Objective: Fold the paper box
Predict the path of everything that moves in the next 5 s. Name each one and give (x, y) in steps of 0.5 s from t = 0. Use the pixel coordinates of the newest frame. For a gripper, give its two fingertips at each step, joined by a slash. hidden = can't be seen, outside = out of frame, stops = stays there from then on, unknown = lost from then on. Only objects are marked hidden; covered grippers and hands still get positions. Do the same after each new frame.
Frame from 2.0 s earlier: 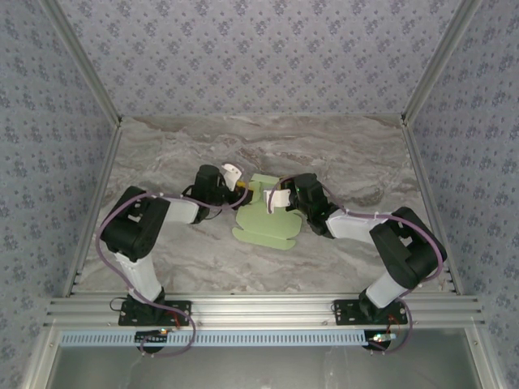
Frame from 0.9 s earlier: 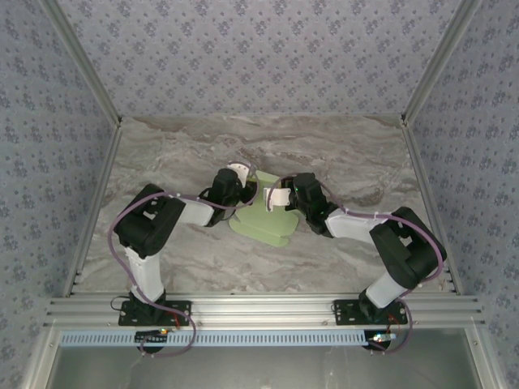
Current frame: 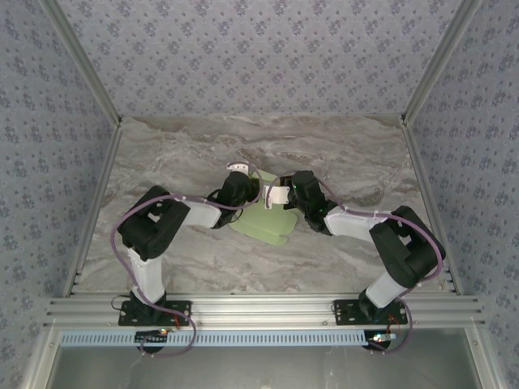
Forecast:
robot's left gripper: (249, 180)/(254, 180) (245, 181)/(252, 180) (247, 179)/(254, 179) (245, 180)/(251, 179) (240, 181)/(252, 181) (243, 181)/(258, 183) (244, 185)/(258, 191) (242, 195)/(249, 199) (247, 197)/(251, 199) (247, 192)/(250, 193) (245, 189)/(249, 189)

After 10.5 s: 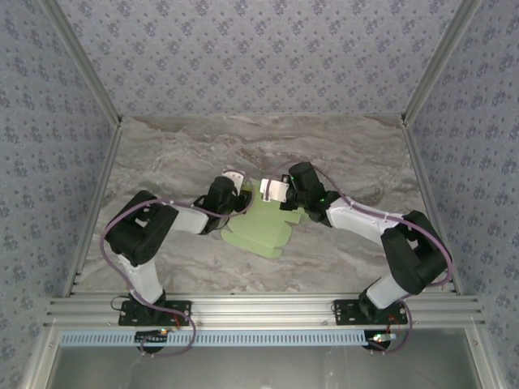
robot's left gripper: (242, 190)/(250, 192) (237, 196)/(251, 201) (239, 202)/(249, 207) (238, 204)/(245, 208) (239, 203)/(247, 207) (237, 204)/(244, 208) (237, 201)/(243, 203) (237, 203)/(244, 207) (236, 202)/(241, 204) (239, 196)/(243, 197) (239, 195)/(243, 195)
robot's right gripper: (275, 188)/(275, 187) (274, 190)/(275, 190) (274, 190)/(274, 189) (271, 191)/(271, 190) stops

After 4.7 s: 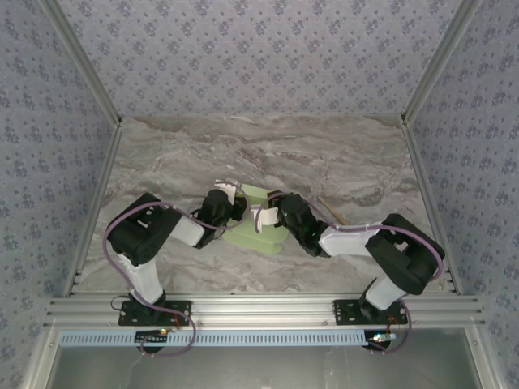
light green paper box: (256, 220) (257, 220) (258, 220) (259, 220) (259, 220) (257, 220) (258, 217) (259, 215) (259, 214) (258, 211) (253, 207)
robot's left gripper: (240, 196)/(243, 197) (239, 192)/(244, 193) (242, 193)/(250, 195) (237, 194)/(251, 201) (231, 197)/(242, 202) (239, 194)/(244, 196) (242, 189)/(246, 190) (240, 187)/(246, 188) (242, 187)/(246, 186) (237, 186)/(239, 186) (231, 188)/(232, 188)
robot's right gripper: (268, 195)/(268, 194) (269, 193)/(269, 192) (270, 192)/(270, 192) (270, 192)/(270, 192) (270, 192)/(270, 191) (270, 192)/(270, 192) (272, 191)/(272, 190) (271, 191)/(271, 190) (270, 190)/(270, 189) (268, 188)/(271, 178) (283, 177)/(299, 163)

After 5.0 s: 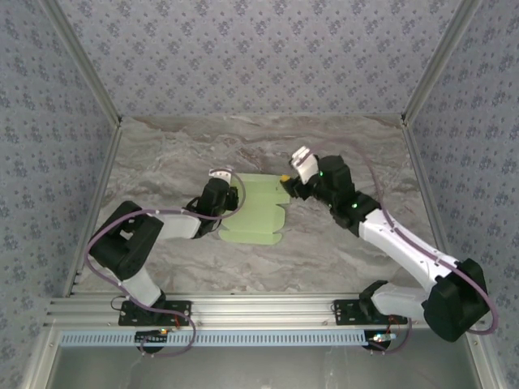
robot's right gripper: (283, 177)/(300, 163) (267, 181)/(282, 177) (262, 183)/(276, 182) (262, 175)/(273, 178) (263, 175)/(270, 177) (273, 184)/(290, 184) (265, 210)/(283, 208) (265, 198)/(282, 199) (263, 201)/(273, 199) (259, 203)/(267, 201) (262, 203)/(273, 197)

